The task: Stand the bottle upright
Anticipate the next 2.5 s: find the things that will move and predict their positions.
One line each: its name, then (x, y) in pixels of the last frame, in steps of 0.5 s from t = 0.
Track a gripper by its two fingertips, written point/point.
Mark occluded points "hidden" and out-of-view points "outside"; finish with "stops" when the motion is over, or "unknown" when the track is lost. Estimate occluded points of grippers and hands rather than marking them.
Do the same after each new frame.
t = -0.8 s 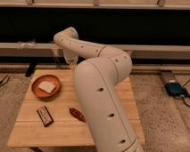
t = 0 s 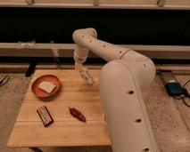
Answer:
clear plastic bottle: (86, 75) (88, 75) (89, 76) (90, 76) (91, 77) (91, 77)
robot's right gripper: (76, 69)/(76, 68) (79, 68)/(80, 68) (82, 68)/(82, 67) (82, 72)/(85, 64) (83, 75)/(88, 61) (84, 74)/(89, 60)

